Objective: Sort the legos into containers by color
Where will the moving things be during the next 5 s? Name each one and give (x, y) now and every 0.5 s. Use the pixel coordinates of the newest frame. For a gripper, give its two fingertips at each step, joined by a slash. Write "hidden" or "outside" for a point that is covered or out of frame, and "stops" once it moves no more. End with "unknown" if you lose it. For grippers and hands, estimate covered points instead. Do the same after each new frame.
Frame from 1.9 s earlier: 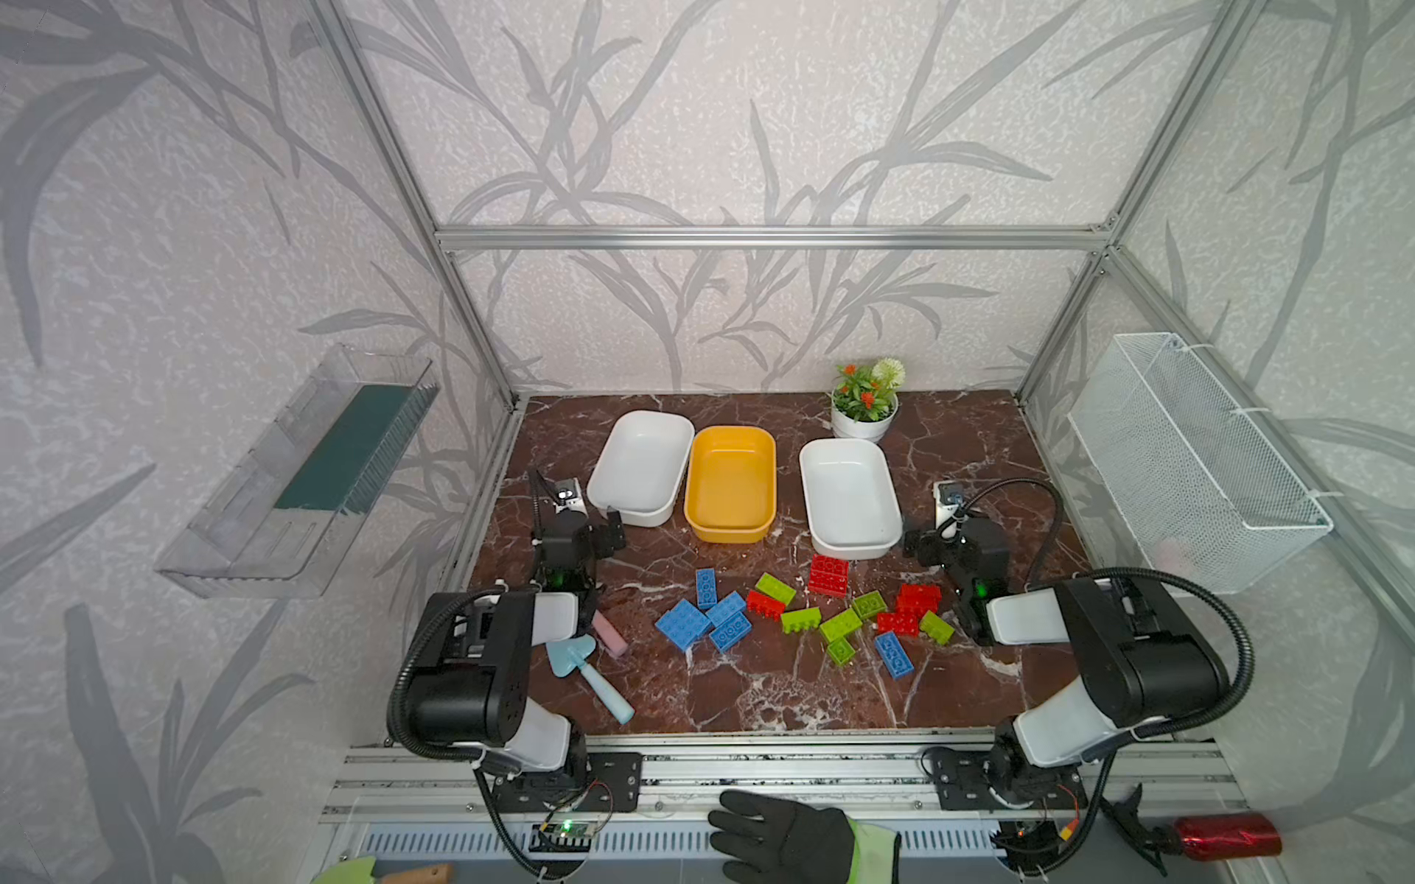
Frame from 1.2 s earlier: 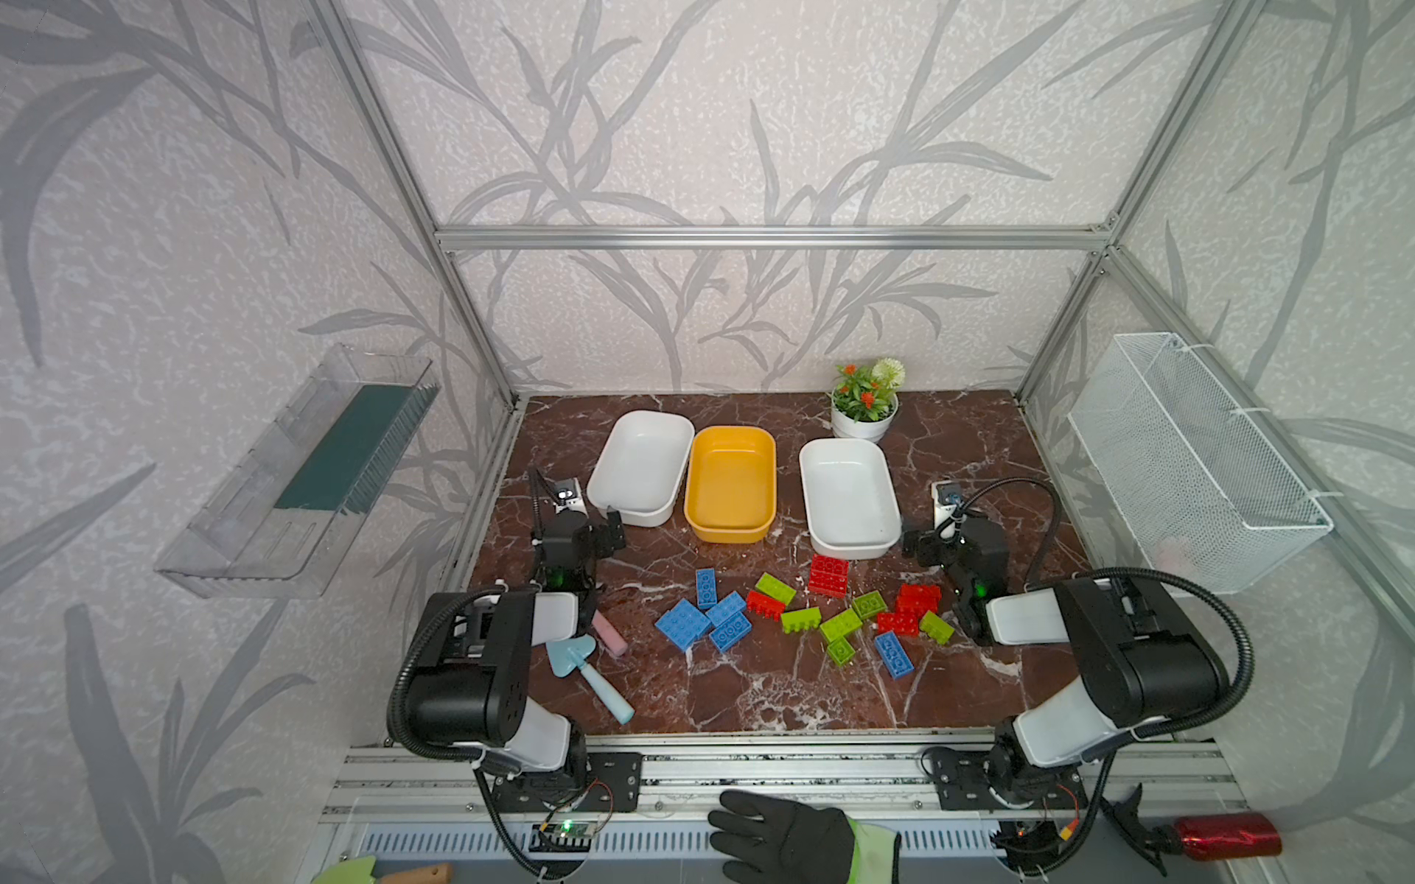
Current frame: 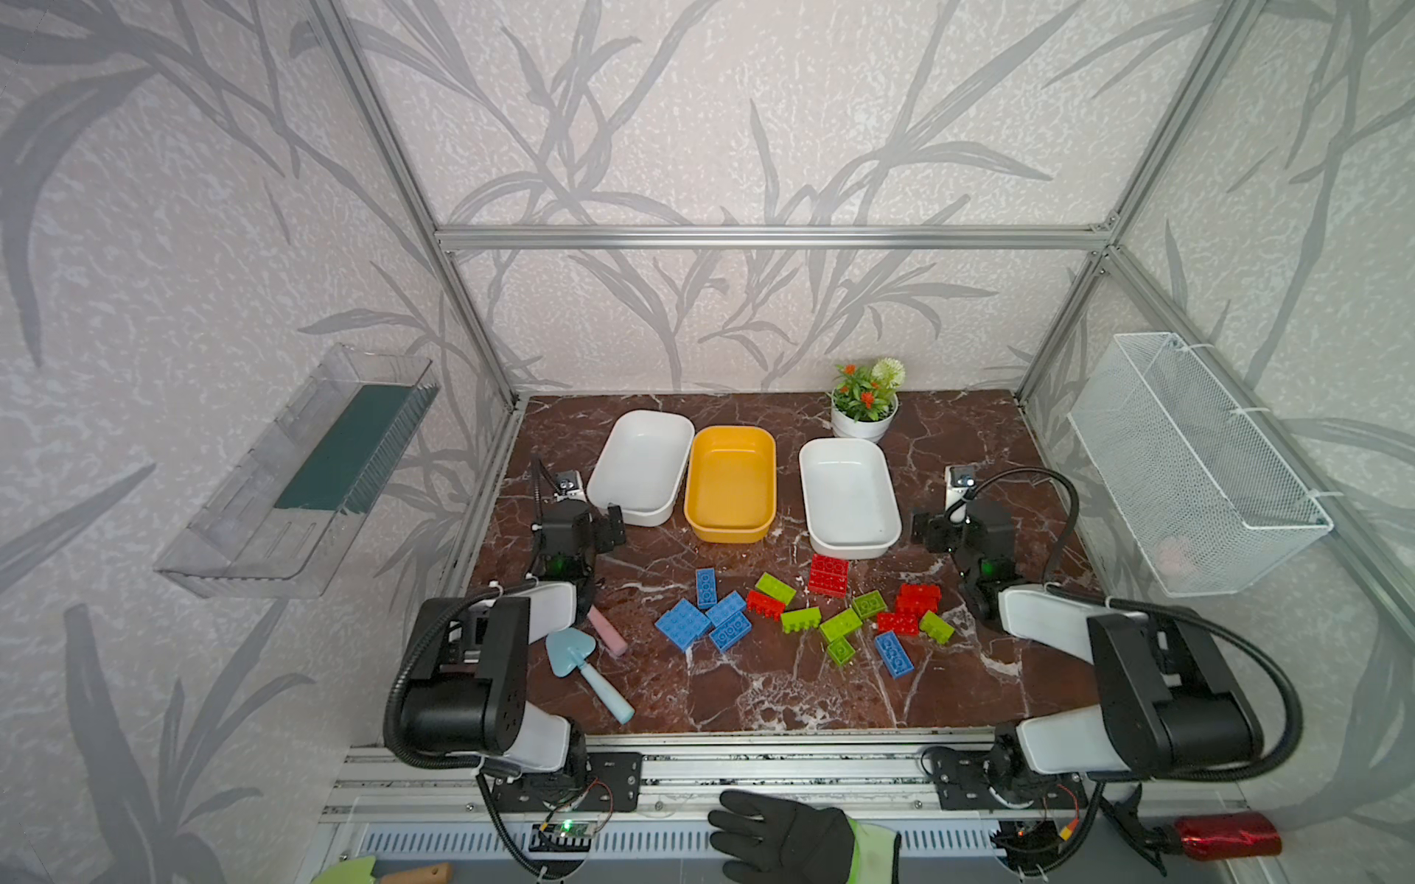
red lego brick: (920, 592) (920, 592) (920, 592) hidden hidden hidden hidden hidden (823, 488) stops
robot's left gripper: (555, 516)/(609, 508) (628, 492)/(684, 499) (720, 530)/(774, 559) (734, 546)/(786, 580) (733, 546)/(785, 580) (732, 546)/(784, 579) (724, 554)/(776, 586) (705, 553)/(760, 582) (693, 554)/(750, 581) (705, 567)/(761, 595) (721, 577)/(776, 609)
robot's right gripper: (916, 504)/(972, 502) (945, 516)/(1000, 527) (911, 590)/(964, 599) (902, 590)/(953, 599) (897, 588)/(941, 595) (899, 584)/(937, 589) (899, 542)/(937, 547) (841, 486)/(876, 488) (819, 474)/(861, 477) (880, 532)/(935, 536) (894, 586)/(948, 591)

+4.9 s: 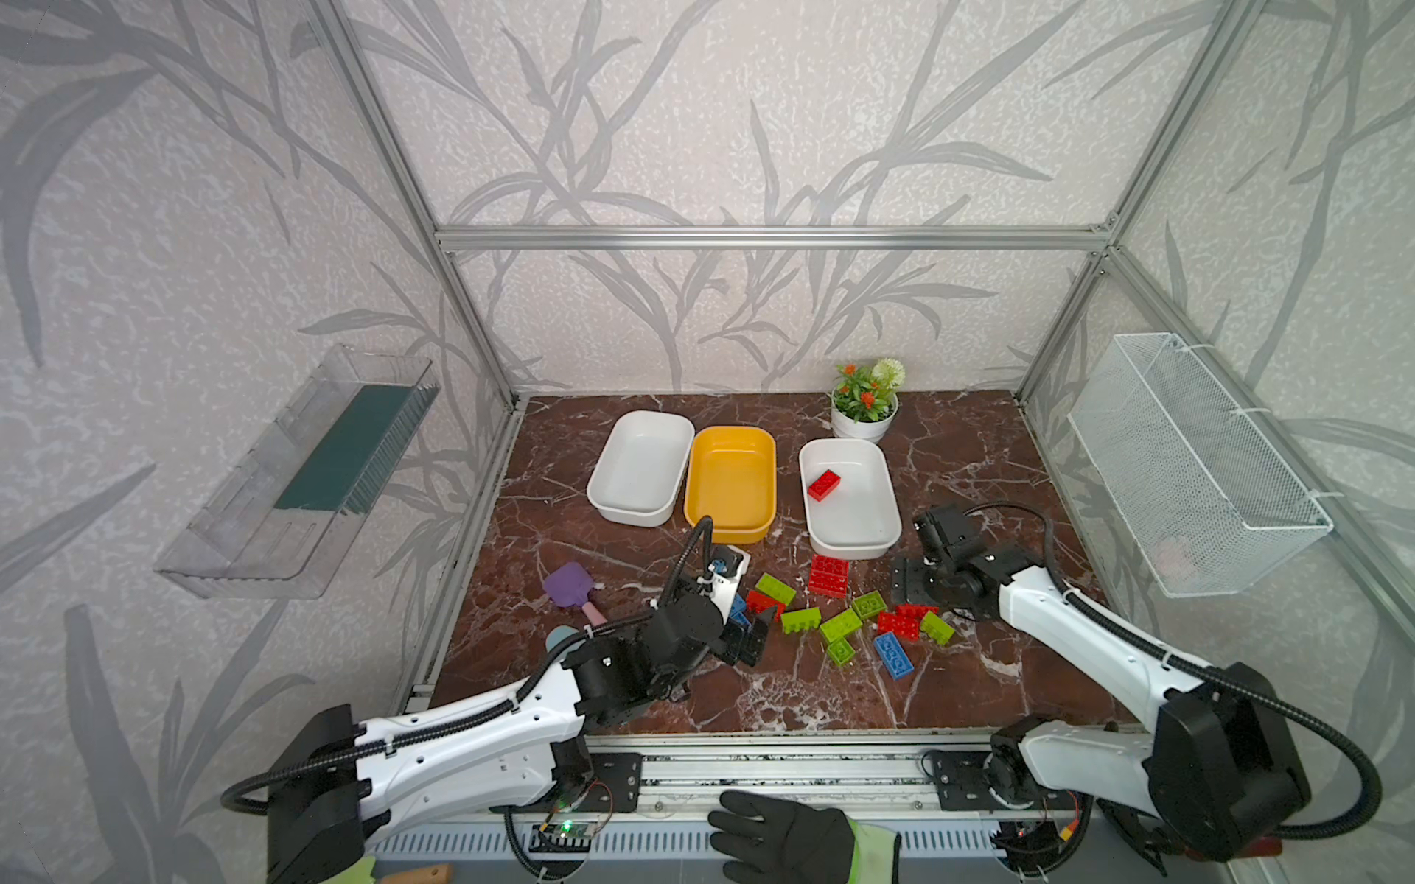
red lego brick: (915, 606) hidden hidden hidden hidden (839, 504) stops
robot's right gripper: (895, 583)/(950, 588) (892, 604)/(937, 608) (897, 598)/(936, 601) (870, 511)/(907, 513) (826, 480)/(868, 479) (864, 532)/(912, 532) (897, 599)/(950, 602) (924, 614)/(974, 629) (921, 611)/(962, 630) (920, 618)/(953, 633) (920, 616)/(949, 630)

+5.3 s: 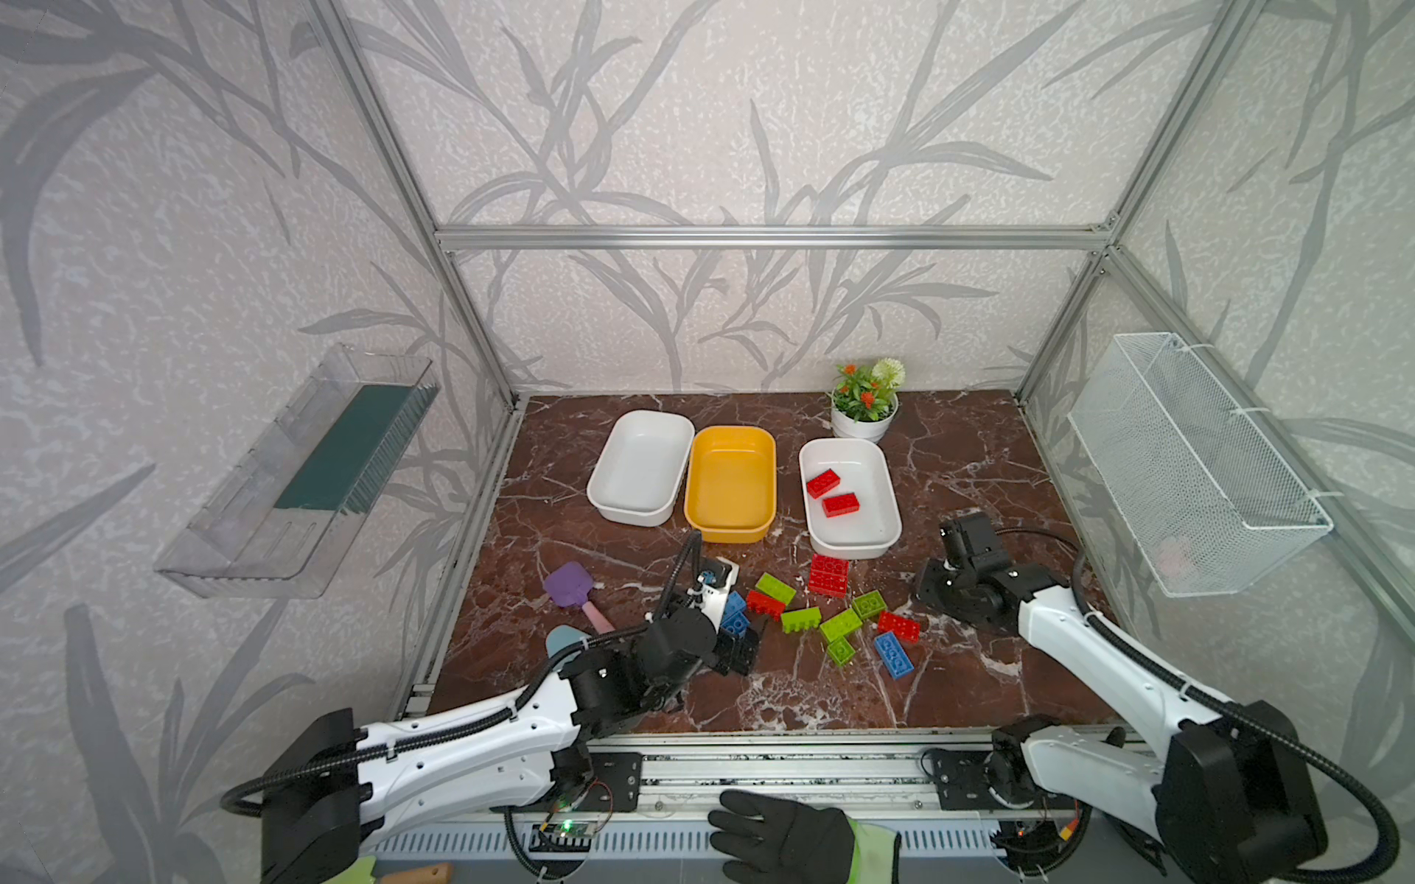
green lego brick: (869, 603) (869, 603) (869, 603) (869, 603) (869, 603) (869, 603) (869, 603) hidden hidden hidden (829, 517)
robot's left gripper: (713, 589)/(766, 619) (707, 588)/(762, 616) (686, 585)/(744, 607) (649, 589)/(709, 597) (655, 593)/(714, 602) (703, 601)/(757, 619) (707, 594)/(762, 612) (705, 597)/(760, 613) (702, 597)/(757, 613) (693, 598)/(749, 613) (672, 602)/(729, 614)
robot's right gripper: (913, 585)/(941, 598) (880, 516)/(907, 526) (788, 473)/(813, 476) (716, 457)/(750, 457) (762, 499)/(802, 494) (846, 600)/(890, 593) (857, 600)/(901, 595) (850, 601)/(888, 598) (857, 598)/(871, 597) (858, 587)/(872, 586) (798, 509)/(811, 508)

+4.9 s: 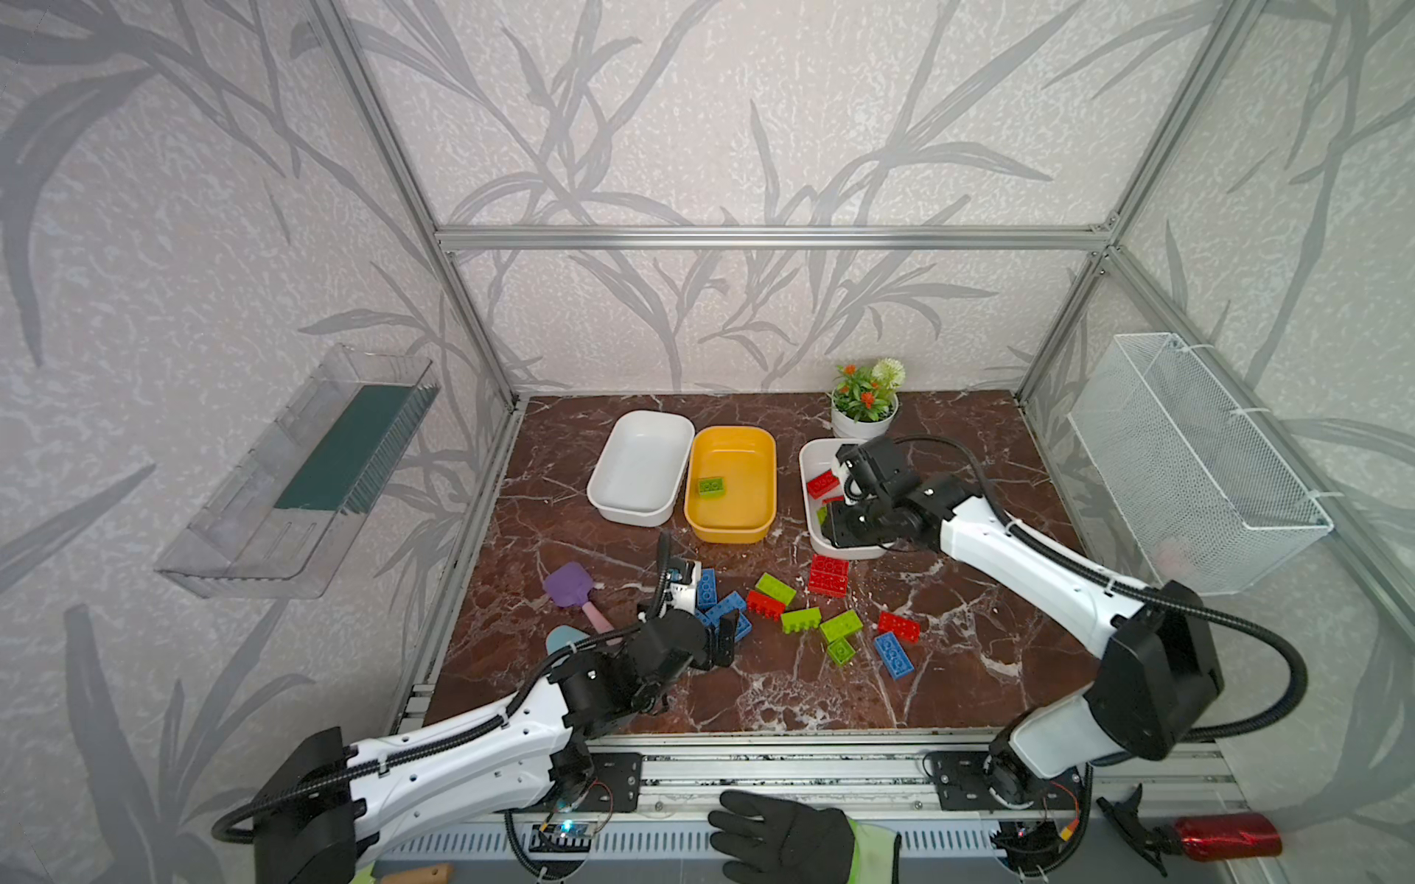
green lego brick: (829, 517) hidden (750, 466) stops
green lego brick: (840, 625) (840, 625) (840, 625) (840, 625) (840, 625) hidden hidden hidden (743, 473) (744, 477) (747, 484)
robot's left gripper: (680, 601)/(737, 613) (642, 608)/(701, 613) (631, 610)/(690, 612) (667, 610)/(724, 620) (698, 611)/(753, 625) (698, 608)/(753, 621) (693, 607)/(748, 619) (669, 610)/(725, 619) (630, 613)/(687, 613) (634, 618)/(692, 621) (667, 614)/(723, 623)
robot's right gripper: (823, 531)/(836, 530) (738, 478)/(751, 476) (722, 484)/(751, 477) (802, 581)/(841, 570) (821, 623)/(868, 610) (818, 635)/(857, 621) (827, 619)/(861, 606) (779, 527)/(813, 513) (722, 465)/(753, 453) (729, 492)/(768, 475) (793, 594)/(836, 572)

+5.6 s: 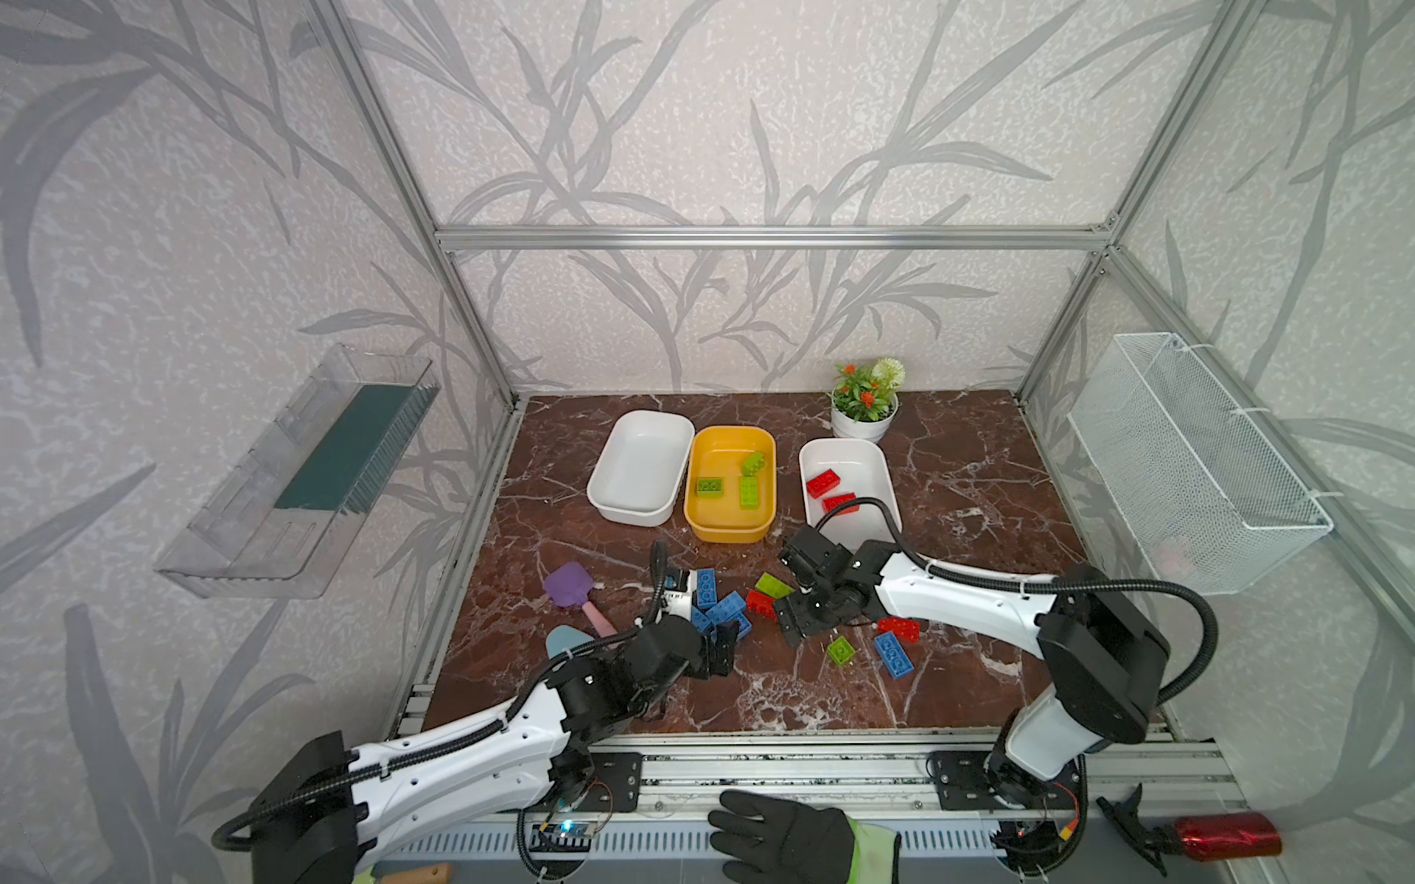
green lego brick: (776, 588) (776, 588) (776, 588) (776, 588) (776, 588) (776, 588) (776, 588) (776, 588) (776, 588) hidden (772, 541)
robot's left gripper: (682, 616)/(737, 625) (667, 619)/(722, 626) (656, 620)/(709, 626) (654, 625)/(710, 632) (650, 605)/(706, 607) (648, 597)/(703, 597) (649, 610)/(702, 607) (646, 618)/(697, 613) stops
robot's right gripper: (781, 627)/(829, 607) (773, 623)/(815, 607) (776, 624)/(811, 612) (758, 566)/(794, 552) (719, 473)/(752, 461) (711, 476)/(752, 459) (763, 555)/(801, 537) (757, 570)/(791, 555) (758, 599)/(792, 583) (766, 605)/(784, 596) (774, 576)/(792, 567)

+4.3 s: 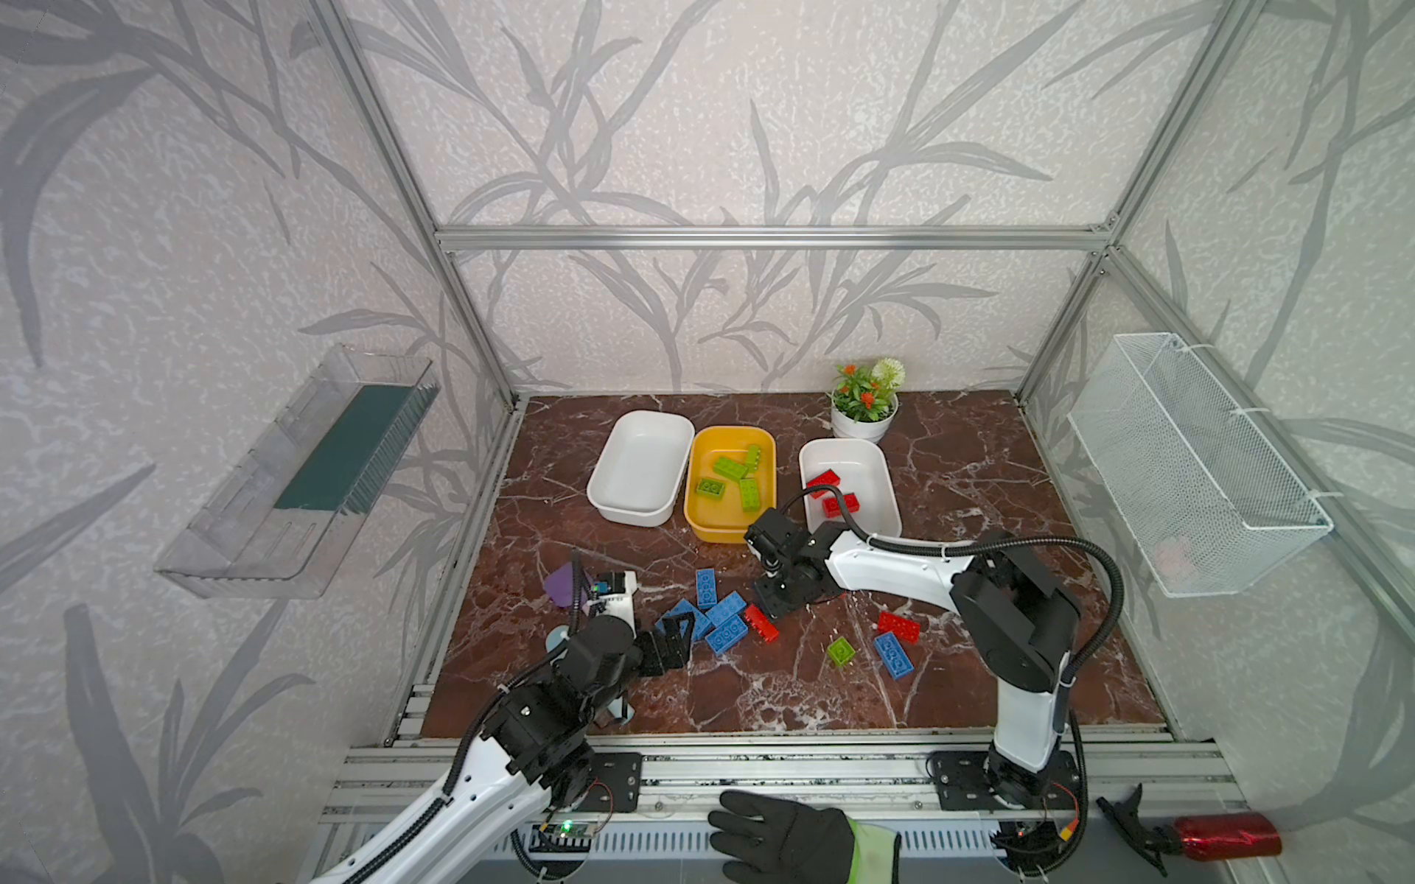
green lego brick: hidden hidden (758, 504) (734, 499) (721, 511) stops
robot's left gripper: (642, 623)/(692, 618) (642, 625)/(692, 620) (644, 628)/(696, 623) (649, 612)/(703, 609) (661, 606)/(714, 605) (678, 613)/(728, 616) (687, 626)/(738, 633) (673, 624)/(726, 630) (678, 620)/(732, 627) (667, 619)/(721, 624) (652, 622)/(708, 625)
robot's right gripper: (761, 607)/(788, 594) (773, 600)/(790, 591) (757, 521)/(774, 512) (719, 480)/(747, 468) (758, 529)/(789, 516) (823, 638)/(856, 623) (820, 647)/(848, 635) (822, 656)/(840, 648) (834, 645)/(853, 638) (809, 604)/(827, 596) (742, 502)/(760, 496)

